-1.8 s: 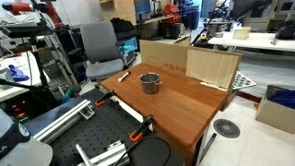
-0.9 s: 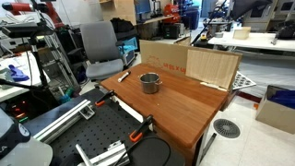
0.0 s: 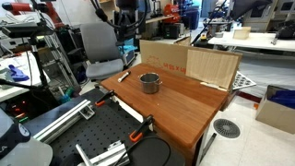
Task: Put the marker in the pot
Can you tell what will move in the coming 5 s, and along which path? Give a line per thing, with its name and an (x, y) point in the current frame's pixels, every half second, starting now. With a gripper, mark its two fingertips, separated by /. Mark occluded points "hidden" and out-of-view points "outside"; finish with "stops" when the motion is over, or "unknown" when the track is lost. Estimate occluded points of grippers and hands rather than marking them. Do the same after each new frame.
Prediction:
black and white marker: (124, 77) (124, 77) (124, 77) (124, 77) (124, 77) (124, 77) (124, 77) (125, 77) (127, 76) (131, 71) (134, 62)
gripper: (136, 46)/(123, 42) (139, 57)/(126, 53) (138, 67)/(126, 63) (137, 69)/(125, 65) (136, 73)/(125, 69) (134, 75)/(124, 71) (133, 77)/(125, 74) (131, 77)/(127, 75) (130, 76)/(128, 75) (135, 72)/(134, 71) (138, 60)/(136, 59)

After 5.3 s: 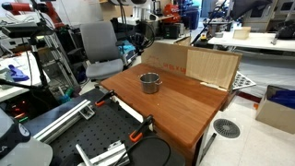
black and white marker: (134, 57) (138, 59) (142, 62) (147, 61) (149, 64) (152, 68) (153, 71) (153, 73) stops
gripper: (139, 55)/(137, 55) (145, 54)/(143, 53) (147, 59)/(144, 58) (152, 57)/(149, 56) (155, 62)/(152, 61) (155, 65)/(152, 64) (159, 67)/(156, 66) (158, 71)/(153, 70) (160, 71)/(149, 67) (154, 66)/(142, 62) (142, 50)/(130, 46)

